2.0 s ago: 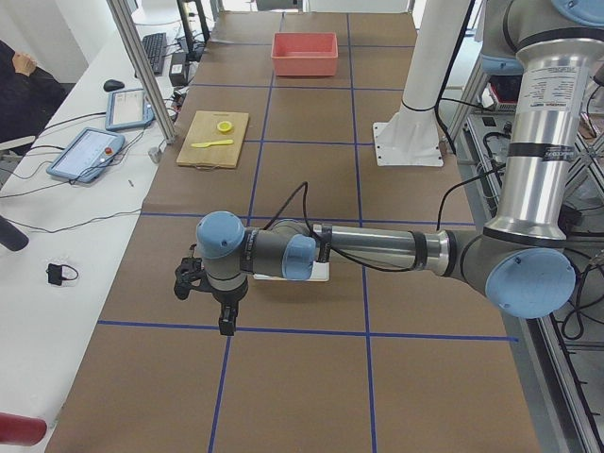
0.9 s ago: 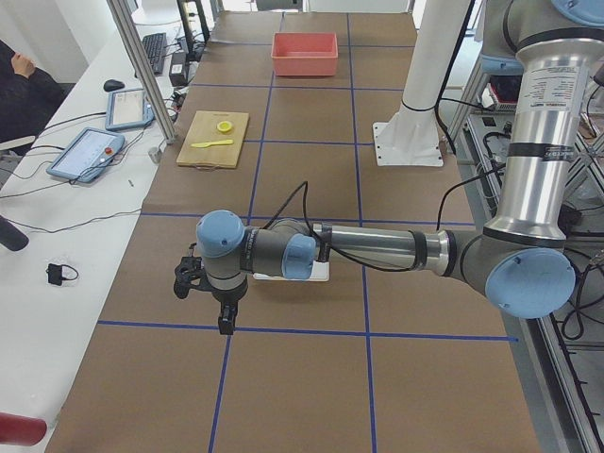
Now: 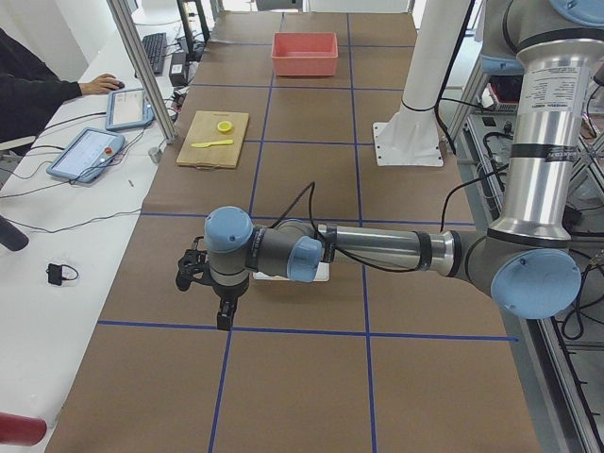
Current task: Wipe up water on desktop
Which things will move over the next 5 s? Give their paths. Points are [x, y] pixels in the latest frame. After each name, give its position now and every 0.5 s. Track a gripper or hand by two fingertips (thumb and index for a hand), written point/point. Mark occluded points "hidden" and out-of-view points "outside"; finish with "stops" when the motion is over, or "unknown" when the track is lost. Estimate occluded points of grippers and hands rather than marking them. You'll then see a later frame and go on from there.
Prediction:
person's hand: [113, 80]/[124, 84] [102, 81]/[112, 85] [93, 81]/[104, 86] [93, 81]/[103, 85] [93, 80]/[103, 84] [92, 79]/[103, 81] [92, 77]/[102, 75] [108, 68]/[117, 64] [131, 56]/[140, 52] [148, 46]/[157, 43] [114, 67]/[124, 68]
robot's left gripper: [227, 324]/[236, 290] [225, 321]/[234, 288] [222, 284]/[225, 252] [234, 264]/[231, 234] [245, 262]/[242, 233] [247, 254]/[245, 233] [249, 247]/[248, 238] [254, 245]/[253, 237] [256, 248]/[255, 238] [256, 249]/[254, 239] [257, 254]/[255, 243]

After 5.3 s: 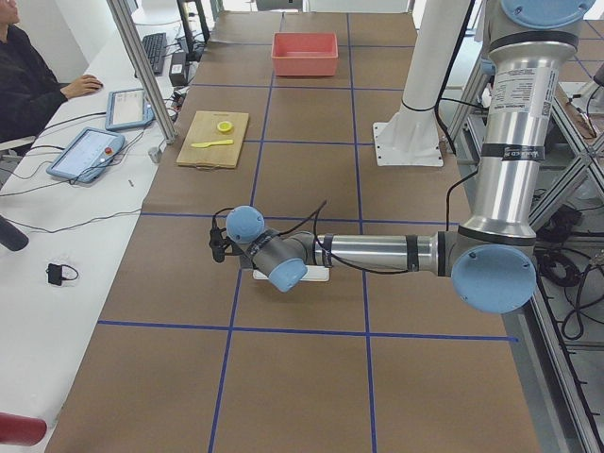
dark grey cloth: [259, 258] [259, 258] [259, 258] [259, 258] hidden hidden hidden hidden [213, 186] [218, 165] [223, 145]
person's hand: [92, 80]/[103, 84] [93, 81]/[103, 84] [93, 81]/[104, 85] [93, 81]/[104, 85] [93, 81]/[104, 85] [93, 81]/[105, 85] [93, 81]/[105, 85] [93, 81]/[105, 85] [88, 86]/[98, 89] [66, 104]/[73, 108] [44, 122]/[47, 126]
robot's left gripper: [258, 256]/[256, 244] [258, 255]/[256, 243] [257, 253]/[256, 243] [257, 252]/[256, 245] [257, 247]/[257, 246] [255, 241]/[254, 241] [249, 233]/[249, 233] [228, 201]/[227, 200] [211, 169]/[211, 168] [214, 148]/[213, 147] [221, 132]/[221, 132]
robot's right gripper: [291, 8]/[292, 2] [291, 8]/[292, 2] [291, 8]/[292, 2] [291, 8]/[292, 2] [291, 8]/[292, 2] [291, 8]/[291, 3] [287, 7]/[287, 1] [278, 5]/[277, 0] [267, 18]/[262, 14] [263, 43]/[256, 37] [267, 59]/[258, 55]

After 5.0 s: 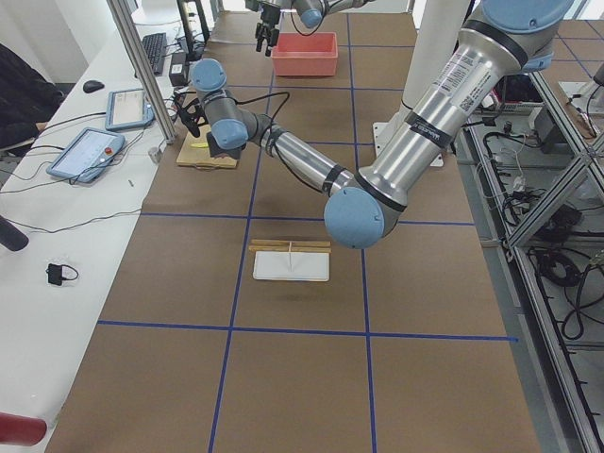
dark grey cloth: [224, 144] [236, 129] [249, 113] [261, 100] [261, 100] [262, 101] [264, 102] [266, 105] hidden hidden hidden
robot's left gripper: [222, 131]/[222, 131] [231, 115]/[231, 114] [246, 100]/[246, 100] [258, 88]/[258, 88] [259, 88]/[258, 88] [258, 89]/[258, 89] [259, 89]/[257, 87] [263, 97]/[247, 81] [258, 127]/[251, 106] [251, 137]/[246, 116] [243, 150]/[236, 128]
robot's right gripper: [268, 60]/[258, 55] [273, 76]/[262, 71] [274, 87]/[262, 80] [276, 91]/[264, 83] [277, 93]/[266, 87] [273, 93]/[270, 92] [272, 93]/[272, 92] [273, 94]/[273, 94] [273, 89]/[273, 89] [267, 73]/[267, 73] [275, 74]/[275, 74]

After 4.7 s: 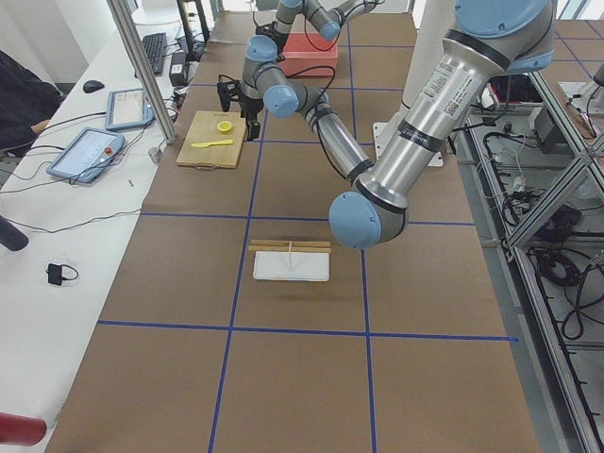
dark grey cloth: hidden hidden hidden [310, 107] [311, 108] [313, 109] [314, 110] [299, 100] [290, 93] [296, 97] [303, 102]
robot's left gripper: [249, 141]/[243, 120] [238, 160]/[233, 138] [225, 174]/[223, 151] [211, 187]/[212, 164] [202, 194]/[204, 170] [201, 192]/[204, 169] [200, 191]/[203, 167] [201, 190]/[203, 167] [201, 190]/[204, 166] [202, 192]/[204, 169] [202, 195]/[204, 172]
robot's right gripper: [270, 72]/[269, 72] [280, 79]/[280, 78] [295, 94]/[295, 94] [313, 105]/[313, 105] [332, 111]/[331, 111] [336, 109]/[335, 109] [313, 104]/[313, 104] [295, 94]/[294, 94] [284, 84]/[284, 84] [286, 87]/[285, 87] [306, 95]/[306, 95]

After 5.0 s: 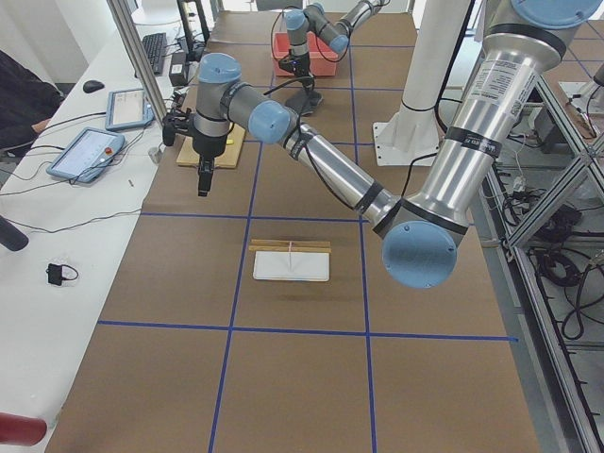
dark grey cloth: [303, 102] [318, 99] [325, 97] [309, 97] [293, 96] [282, 86] [278, 62] [274, 38] [295, 29] [304, 47] [308, 56]
robot's right gripper: [307, 95]/[307, 95] [331, 90]/[331, 90] [328, 90]/[327, 90] [309, 93]/[308, 93] [292, 93]/[291, 93] [275, 82]/[275, 82] [264, 60]/[264, 60] [277, 30]/[277, 30] [299, 23]/[299, 23] [306, 25]/[306, 24] [308, 27]/[306, 21]

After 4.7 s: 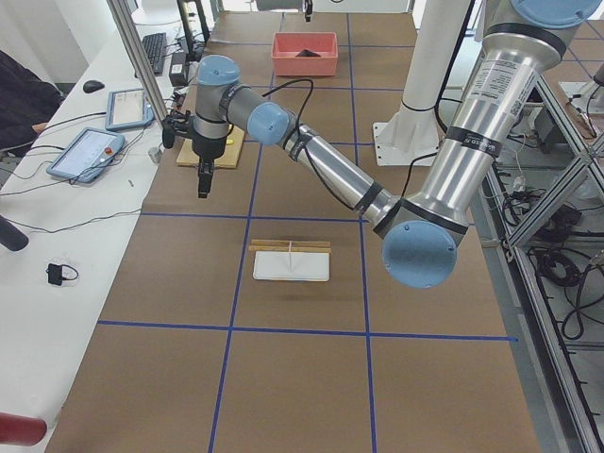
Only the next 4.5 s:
person's hand: [42, 125]/[46, 126] [42, 123]/[48, 123] [49, 113]/[55, 114] [56, 101]/[63, 104] [61, 93]/[69, 95] stops
robot's left gripper: [202, 197]/[204, 174] [203, 198]/[206, 175] [213, 236]/[220, 210] [240, 306]/[249, 274] [267, 335]/[272, 300] [270, 342]/[274, 306] [268, 344]/[272, 308] [263, 340]/[268, 304] stops
robot's right gripper: [308, 27]/[307, 24] [297, 22]/[297, 14] [292, 19]/[293, 11] [293, 17]/[294, 8] [295, 17]/[296, 9] stops

